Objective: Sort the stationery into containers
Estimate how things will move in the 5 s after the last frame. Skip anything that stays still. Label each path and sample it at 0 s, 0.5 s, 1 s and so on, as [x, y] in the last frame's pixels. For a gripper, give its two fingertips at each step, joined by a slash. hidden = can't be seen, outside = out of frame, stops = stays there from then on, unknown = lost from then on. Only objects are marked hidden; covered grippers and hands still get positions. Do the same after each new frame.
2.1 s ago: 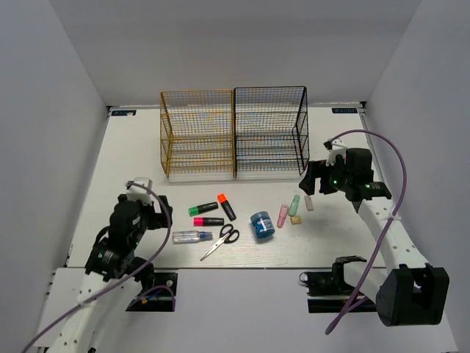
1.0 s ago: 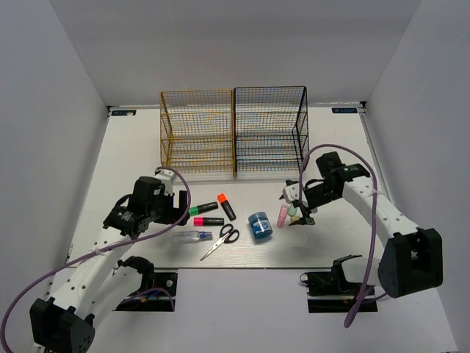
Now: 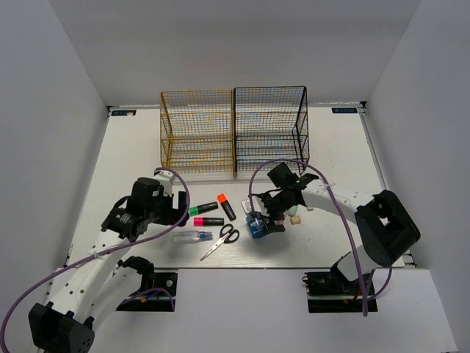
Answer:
blue jar: [258, 225] [255, 209] [245, 133] hidden hidden hidden hidden hidden [282, 126] [291, 126] [290, 126]
robot's left gripper: [166, 212]/[188, 216] [166, 211]/[188, 215] [165, 212]/[188, 216] [165, 213]/[187, 217] [165, 214]/[187, 217] [165, 214]/[187, 218] [164, 214]/[187, 218] [164, 214]/[187, 218] [164, 214]/[186, 218] [181, 216]/[193, 219] [185, 221]/[197, 237]
robot's right gripper: [263, 233]/[254, 213] [261, 231]/[256, 213] [244, 121]/[262, 107] [262, 99]/[282, 95] [273, 89]/[294, 91] [274, 97]/[292, 101] [273, 102]/[291, 104] [271, 103]/[289, 104] [270, 96]/[292, 97] [280, 137]/[283, 136] [275, 204]/[280, 189]

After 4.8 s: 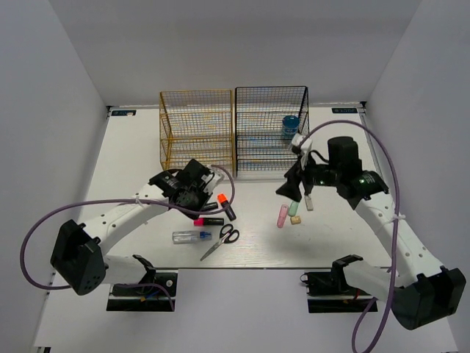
clear bottle with blue cap: [192, 237] [192, 237] [191, 235] hidden hidden [216, 96] [206, 89] [200, 84] [198, 88] hidden hidden
robot's left gripper: [195, 215]/[198, 217] [182, 228]/[193, 246] [182, 230]/[189, 242] [184, 231]/[188, 238] [202, 141]/[208, 148] [208, 98]/[213, 105] [198, 82]/[203, 89] [193, 84]/[199, 90] [192, 88]/[197, 94] [187, 87]/[199, 98] [199, 100]/[212, 108]
robot's right gripper: [276, 190]/[283, 176] [275, 206]/[279, 190] [277, 207]/[280, 191] [279, 208]/[282, 192] [281, 205]/[284, 196] [281, 206]/[284, 197] [282, 206]/[285, 197] [283, 205]/[286, 196] [285, 203]/[287, 195] [285, 203]/[288, 194] [284, 209]/[289, 193]

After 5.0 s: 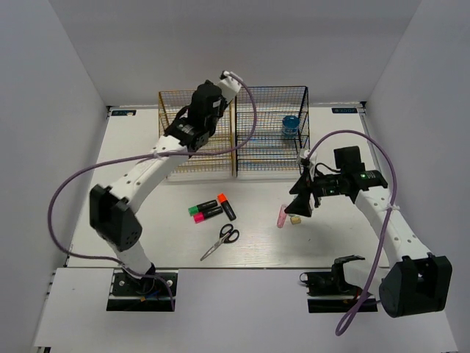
black-handled scissors: [222, 240] [222, 240] [222, 240] [222, 240] [222, 240] [227, 242] [214, 157] hidden hidden hidden hidden
robot's left gripper: [200, 98]/[210, 104] [194, 227]/[194, 227] [210, 231]/[218, 237] [222, 220]/[229, 225] [224, 224]/[229, 227] [225, 226]/[225, 226] [208, 131]/[208, 131] [196, 92]/[196, 92] [190, 88]/[190, 88] [180, 98]/[183, 98] [187, 110]/[187, 110]
robot's right gripper: [284, 209]/[289, 193] [290, 202]/[292, 196] [291, 202]/[291, 202] [291, 203]/[291, 202] [293, 201]/[293, 200] [294, 200]/[295, 198] [293, 202]/[294, 199] [292, 203]/[293, 200] stops

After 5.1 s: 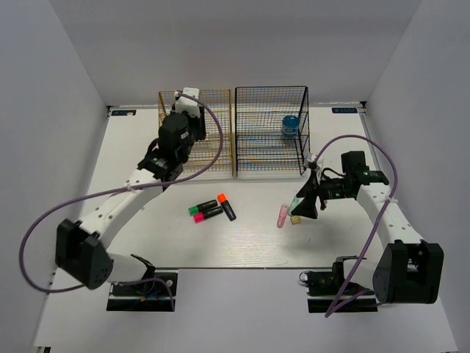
orange highlighter: [227, 207] [227, 207] [227, 207] [227, 207] [227, 207] [226, 207] [226, 207] [224, 204] [223, 198] [213, 175] hidden
green highlighter: [203, 207] [203, 207] [203, 207] [203, 207] [203, 207] [202, 207] [202, 207] [185, 218] stops
robot's left gripper: [191, 115]/[203, 117] [204, 221]/[204, 221] [169, 208]/[186, 213] [124, 215]/[142, 209] [123, 215]/[141, 209] [123, 215]/[141, 209] [123, 215]/[141, 209] [124, 215]/[142, 209] [128, 214]/[146, 209] [135, 215]/[154, 212] [140, 215]/[159, 214]
robot's right gripper: [291, 211]/[296, 196] [288, 202]/[293, 191] [250, 213]/[258, 197] [223, 210]/[237, 195] [218, 206]/[227, 196] [218, 208]/[226, 200] [224, 213]/[231, 204] [224, 208]/[227, 203] [233, 213]/[236, 208] [210, 172]/[211, 165] [207, 159]/[206, 153]

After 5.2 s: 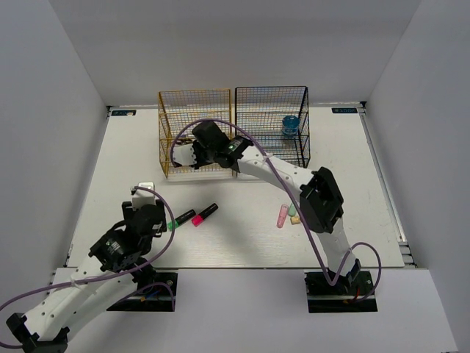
green highlighter: [181, 220] [181, 220] [181, 220] [181, 220] [180, 219] [179, 221] hidden hidden hidden [201, 160] hidden
robot's left gripper: [140, 215]/[159, 214] [146, 215]/[164, 215] [156, 216]/[176, 220] [175, 213]/[185, 216] [178, 213]/[188, 218] [180, 217]/[185, 220] [190, 163]/[196, 166] [207, 141]/[211, 146] [205, 140]/[208, 145] [204, 142]/[204, 142] [203, 203]/[214, 216]
robot's right gripper: [205, 153]/[204, 147] [208, 159]/[205, 137] [214, 163]/[218, 139] [253, 206]/[253, 203] [259, 215]/[259, 210] [262, 213]/[262, 208] [263, 212]/[263, 212] [262, 213]/[262, 213] [263, 213]/[263, 211] [265, 210]/[265, 210] [267, 210]/[267, 210]

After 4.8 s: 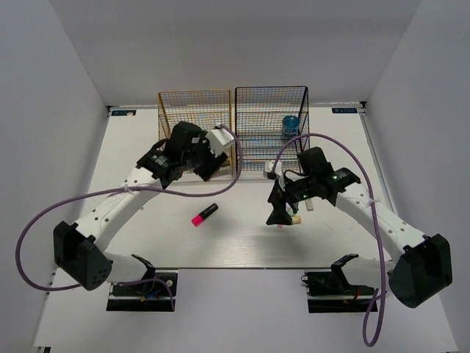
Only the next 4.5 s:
pink highlighter: [205, 215] [205, 215] [205, 215] [206, 215] [209, 190] hidden hidden hidden hidden [199, 163]
robot's left gripper: [208, 157]/[218, 169] [198, 218]/[209, 229] [200, 210]/[210, 219] [204, 215]/[208, 218] [212, 192]/[216, 197] [204, 147]/[207, 153] [203, 140]/[206, 146] [195, 137]/[204, 153] [195, 168]/[212, 179] [185, 213]/[202, 222]
robot's right gripper: [266, 222]/[267, 202] [272, 206]/[272, 206] [274, 204]/[274, 204] [276, 203]/[276, 203] [276, 204]/[276, 204] [276, 207]/[276, 207] [276, 207]/[276, 206] [277, 209]/[278, 202] [290, 208]/[296, 191] [316, 200]/[321, 197]

